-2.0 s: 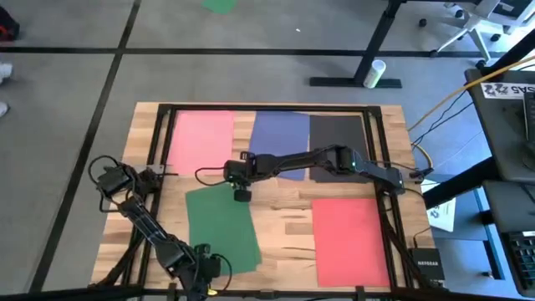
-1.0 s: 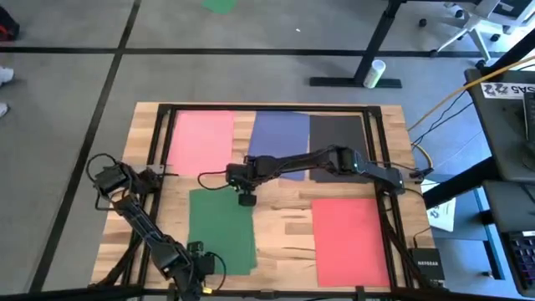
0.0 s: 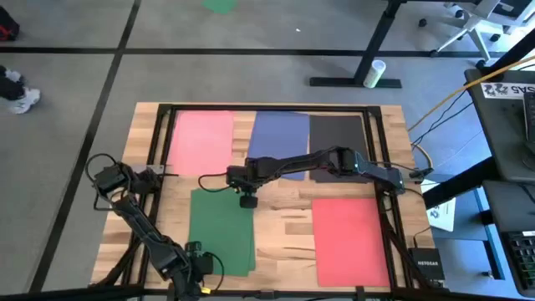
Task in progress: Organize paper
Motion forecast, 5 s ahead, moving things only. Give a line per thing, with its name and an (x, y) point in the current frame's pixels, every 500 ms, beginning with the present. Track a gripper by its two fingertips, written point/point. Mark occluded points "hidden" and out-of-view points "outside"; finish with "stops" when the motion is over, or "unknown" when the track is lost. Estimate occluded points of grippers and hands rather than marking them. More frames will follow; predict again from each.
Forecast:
left gripper: (210, 264)/(210, 268) (207, 266)/(207, 269) (193, 260)/(193, 263) (199, 264)/(199, 267) (201, 263)/(201, 266) (191, 253)/(191, 257) (194, 245)/(194, 249) (190, 239)/(190, 243) (190, 238)/(190, 241) (196, 235)/(196, 238) (198, 233)/(198, 236)
right gripper: (243, 195)/(243, 191) (243, 195)/(243, 191) (243, 195)/(243, 191) (243, 195)/(243, 191) (243, 195)/(243, 191) (250, 195)/(250, 191) (257, 203)/(257, 199) (255, 206)/(255, 202) stops

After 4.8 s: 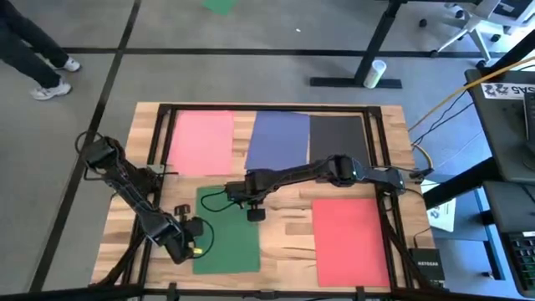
left gripper: (200, 233)/(200, 237) (196, 233)/(196, 236) (194, 232)/(194, 236) (194, 233)/(194, 236) (193, 234)/(193, 237) (193, 237)/(193, 241) (197, 254)/(196, 257) (199, 263)/(198, 265) stops
right gripper: (252, 206)/(252, 202) (252, 206)/(252, 202) (252, 206)/(252, 202) (253, 206)/(253, 202) (256, 204)/(256, 201) (261, 205)/(261, 201) (267, 211)/(266, 207) (269, 203)/(269, 200) (270, 185)/(269, 181) (271, 166)/(270, 163) (268, 162)/(268, 158)

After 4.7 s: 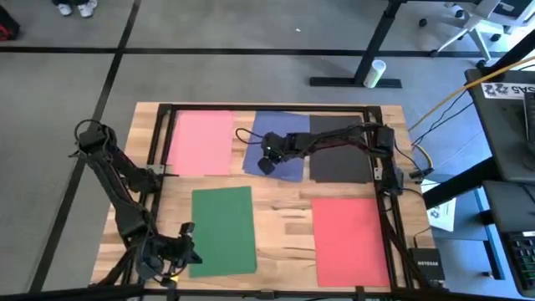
left gripper: (202, 260)/(201, 263) (202, 260)/(201, 263) (202, 260)/(201, 263) (202, 260)/(201, 263) (202, 260)/(201, 263) (201, 259)/(200, 262) (198, 254)/(197, 256) (197, 248)/(196, 250) (207, 225)/(206, 228) (203, 207)/(202, 211) (199, 190)/(198, 193)
right gripper: (271, 159)/(270, 156) (267, 163)/(266, 160) (263, 168)/(262, 164) (260, 171)/(259, 168) (261, 171)/(260, 168) (262, 176)/(262, 173) (268, 188)/(268, 184) (279, 201)/(279, 199) (300, 194)/(299, 192) (316, 180)/(316, 178) (332, 166)/(332, 163)

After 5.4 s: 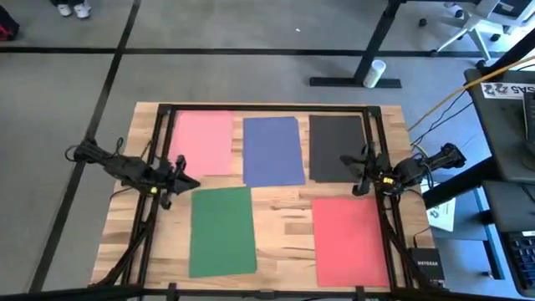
left gripper: (201, 183)/(200, 186) (203, 186)/(202, 188) (206, 196)/(205, 198) (213, 217)/(211, 220) (213, 226)/(211, 229) (209, 227)/(207, 229) (207, 219)/(205, 222) (205, 212)/(203, 215) (203, 199)/(202, 202) (205, 179)/(204, 182) (204, 186)/(203, 189)
right gripper: (339, 159)/(340, 156) (339, 161)/(339, 158) (339, 161)/(339, 159) (338, 162)/(339, 160) (338, 162)/(339, 160) (338, 162)/(338, 160) (337, 163)/(338, 161) (337, 164)/(338, 162) (337, 165)/(337, 163) (335, 167)/(336, 164) (334, 169)/(335, 167)

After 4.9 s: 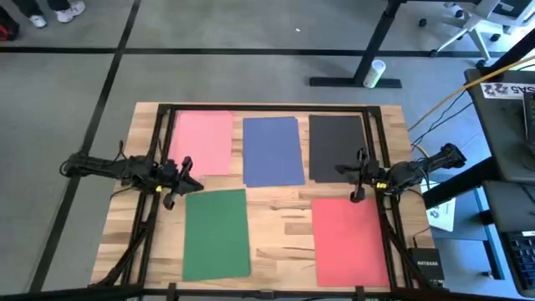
left gripper: (204, 186)/(203, 189) (204, 184)/(203, 187) (203, 183)/(203, 185) (203, 181)/(202, 183) (206, 174)/(205, 178) (205, 160)/(205, 163) (202, 141)/(203, 144) (208, 154)/(208, 156) (210, 159)/(210, 162) stops
right gripper: (334, 168)/(335, 166) (334, 175)/(335, 173) (334, 183)/(335, 180) (334, 190)/(334, 187) (331, 172)/(331, 169) (330, 162)/(331, 159) (330, 156)/(331, 153) (327, 159)/(327, 156) (331, 155)/(332, 153) (332, 155)/(333, 152) (333, 151)/(334, 148)

